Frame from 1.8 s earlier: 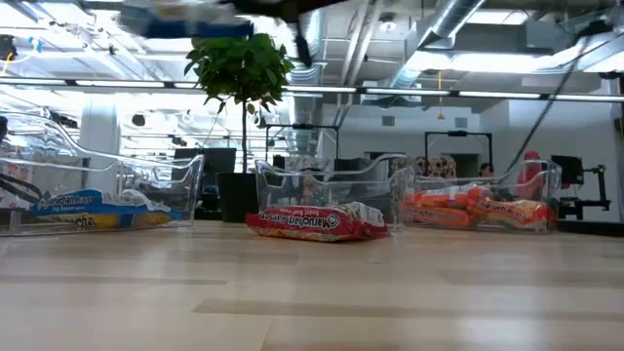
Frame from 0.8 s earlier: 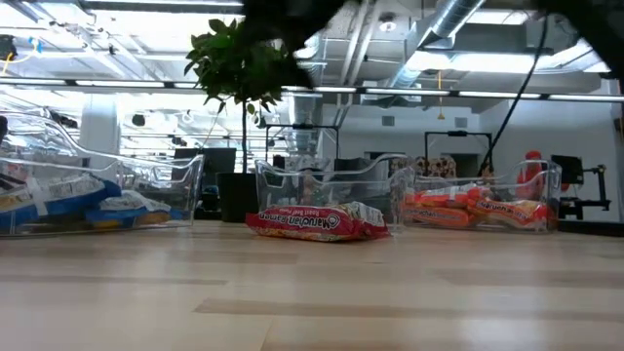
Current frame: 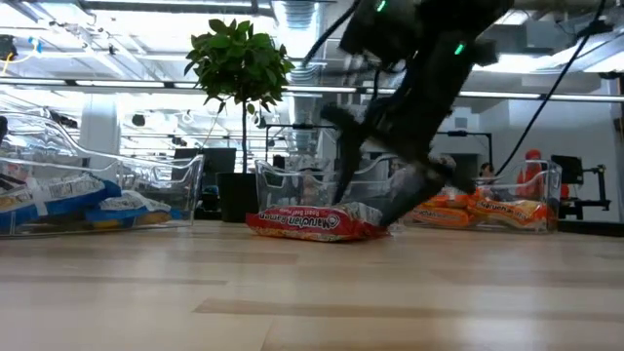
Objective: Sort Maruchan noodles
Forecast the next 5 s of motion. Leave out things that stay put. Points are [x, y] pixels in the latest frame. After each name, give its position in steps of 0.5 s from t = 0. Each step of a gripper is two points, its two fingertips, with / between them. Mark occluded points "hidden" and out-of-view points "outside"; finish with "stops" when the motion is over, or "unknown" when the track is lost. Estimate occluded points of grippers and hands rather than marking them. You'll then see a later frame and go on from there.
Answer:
red ramen packet: [318, 222] [320, 128] [320, 92] [317, 143] [314, 194] [313, 214] stops
red ramen packet: hidden hidden hidden hidden hidden hidden hidden hidden hidden [365, 109] [381, 170]
robot's right gripper: [335, 198]/[380, 221] [352, 200]/[354, 200] [374, 104]/[374, 104] [334, 140]/[346, 149] [438, 58]/[455, 91] outside outside outside [447, 33]/[447, 33] [368, 65]/[368, 65] [370, 136]/[370, 137]

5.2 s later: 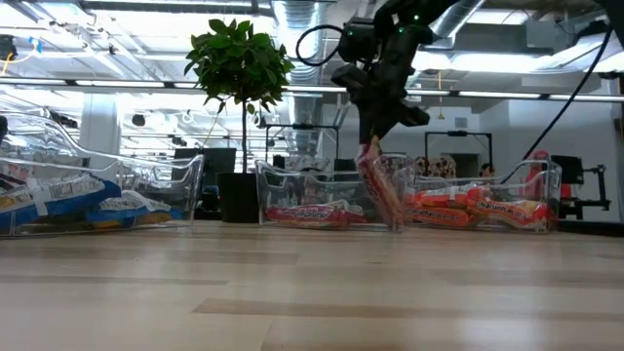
red ramen packet: [380, 185] [362, 204] stops
red ramen packet: hidden hidden hidden hidden hidden hidden hidden [38, 230] [42, 230] [45, 229] [266, 83]
robot's left gripper: outside outside outside outside outside outside outside [101, 66]/[100, 65] [65, 198]/outside [25, 227]/[11, 225] [260, 59]/[260, 59]
robot's right gripper: [365, 143]/[373, 146] [360, 98]/[378, 113] [450, 67]/[463, 86] [461, 72]/[475, 90] [455, 78]/[470, 96] [455, 79]/[470, 96] [453, 79]/[468, 96] [450, 78]/[465, 95] [449, 77]/[464, 95] [450, 78]/[464, 95] [444, 78]/[459, 95]

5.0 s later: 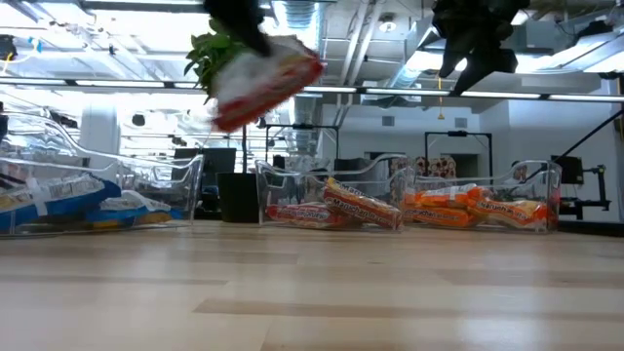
red ramen packet: [266, 83] [314, 139] [314, 181] [312, 188] stops
robot's left gripper: [260, 59]/[260, 59] [312, 107]/[312, 107] [307, 121]/[318, 117] outside [202, 18]/[202, 18] [172, 57]/[172, 57] [172, 78]/[172, 78] [163, 123]/[163, 123] [164, 118]/[164, 118] stops
robot's right gripper: [444, 78]/[459, 95] [427, 75]/[443, 92] [427, 77]/[441, 93] [447, 53]/[456, 70] [453, 37]/[457, 52] [502, 30]/[502, 30] [493, 27]/[493, 29] [504, 71]/[504, 72] [528, 141]/[529, 144] stops

